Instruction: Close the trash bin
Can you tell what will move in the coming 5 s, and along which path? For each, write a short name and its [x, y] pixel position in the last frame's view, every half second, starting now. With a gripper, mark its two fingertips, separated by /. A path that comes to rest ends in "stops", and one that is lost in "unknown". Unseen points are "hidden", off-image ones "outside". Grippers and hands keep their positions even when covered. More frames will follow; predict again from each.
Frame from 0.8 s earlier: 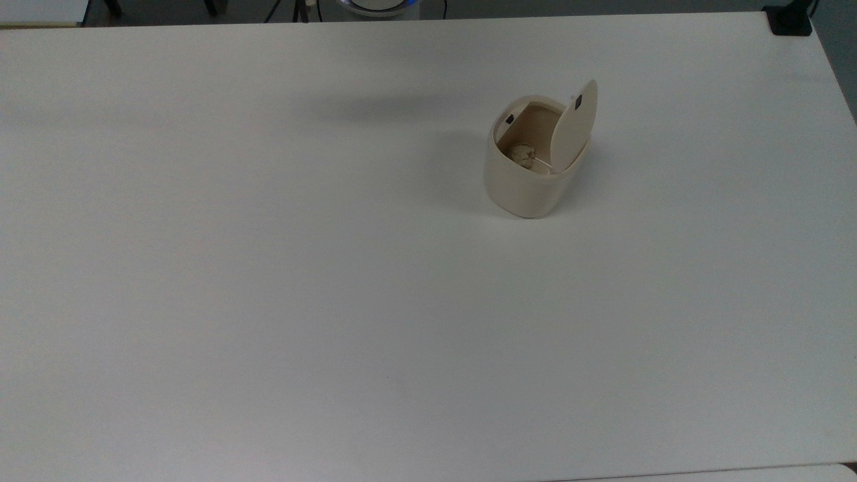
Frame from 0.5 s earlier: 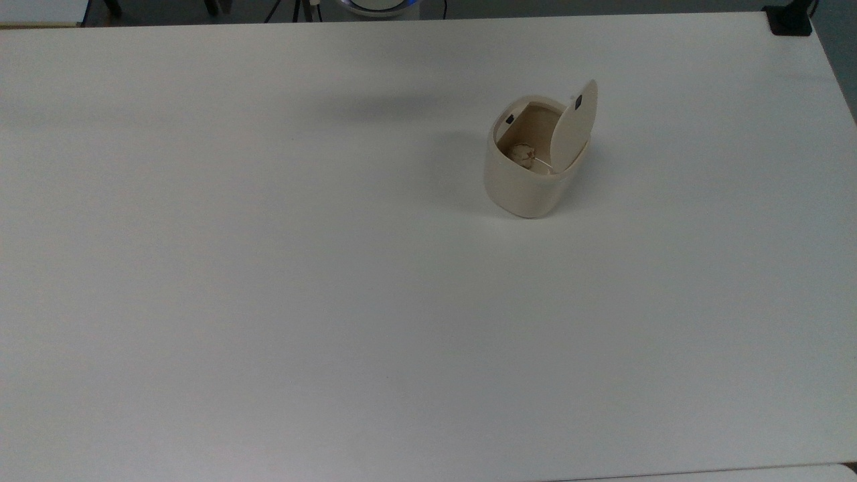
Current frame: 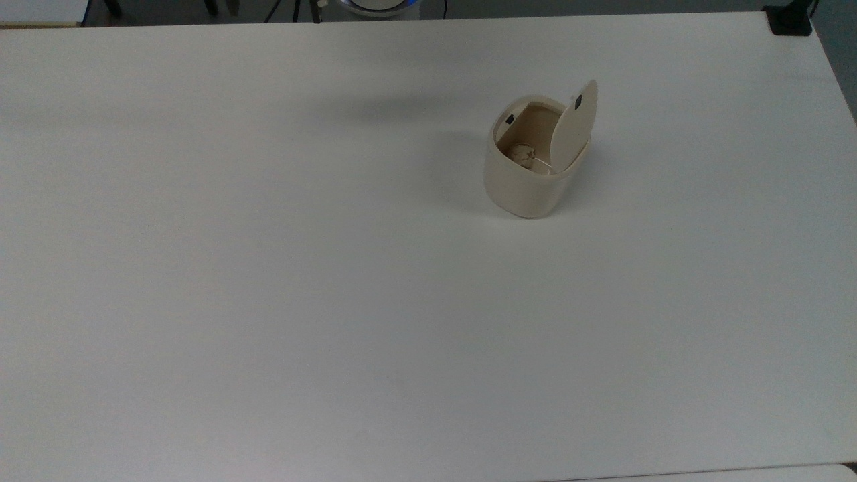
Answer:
beige trash bin lid: [573, 127] [573, 127] [573, 127] [573, 127] [573, 127] [573, 127] [573, 127] [572, 127] [562, 129] [547, 132] [541, 136]
gripper: [239, 11]/[314, 18] [240, 12]/[315, 19] [242, 22]/[316, 28] [308, 53]/[362, 46] [441, 48]/[442, 48] [528, 41]/[529, 40] [575, 88]/[576, 87] [585, 113]/[585, 113] [564, 114]/[564, 114] [519, 123]/[519, 122] [521, 132]/[521, 132]

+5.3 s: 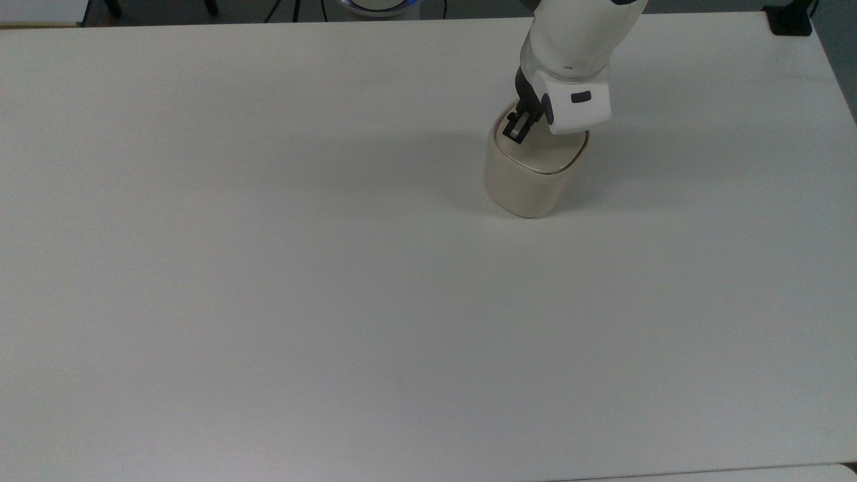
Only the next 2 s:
gripper: [521, 132]/[521, 132] [509, 115]/[510, 114] [371, 62]/[401, 51] [250, 43]/[325, 34] [218, 28]/[294, 37]

